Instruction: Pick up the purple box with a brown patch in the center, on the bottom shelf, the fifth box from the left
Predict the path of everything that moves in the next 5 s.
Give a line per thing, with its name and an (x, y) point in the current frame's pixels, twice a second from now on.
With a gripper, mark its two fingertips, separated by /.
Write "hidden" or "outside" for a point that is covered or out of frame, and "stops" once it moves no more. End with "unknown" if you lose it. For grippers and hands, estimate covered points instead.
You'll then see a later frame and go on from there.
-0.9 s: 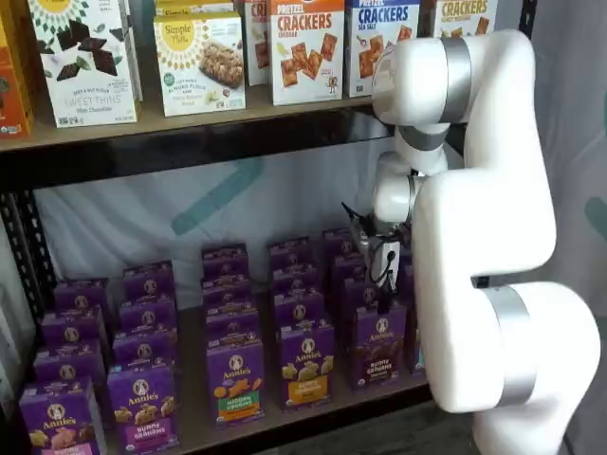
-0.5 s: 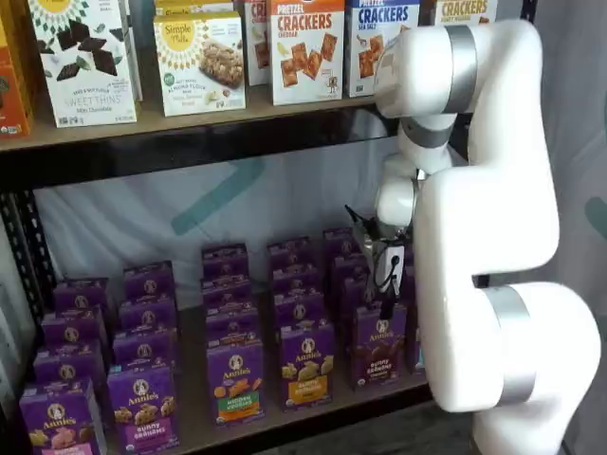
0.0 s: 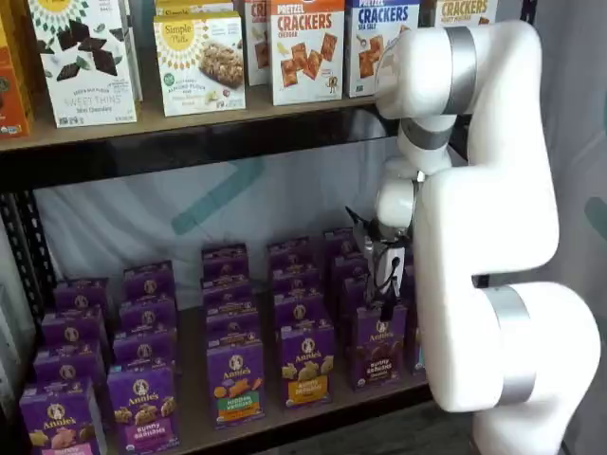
robot gripper: (386, 320)/(377, 300) (388, 320)/(378, 302) (390, 326)/(380, 307) (389, 328)/(379, 310) (390, 331)/(380, 312) (391, 335)/(380, 316) (387, 335)/(378, 317) (384, 335)/(377, 320) (383, 335)/(378, 324) (382, 335)/(377, 326) (380, 338)/(376, 329)

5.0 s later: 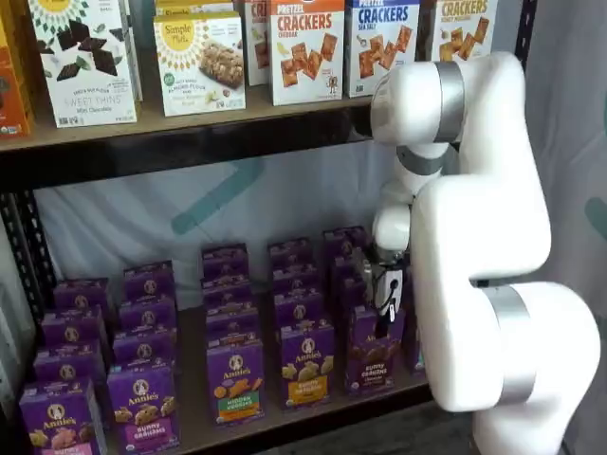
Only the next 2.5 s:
purple Annie's chocolate Bunny Grahams box: (375, 351) (377, 352) (386, 350) stops
robot gripper: (380, 338)/(376, 329) (383, 339)/(378, 330) (394, 337)/(388, 327) stops

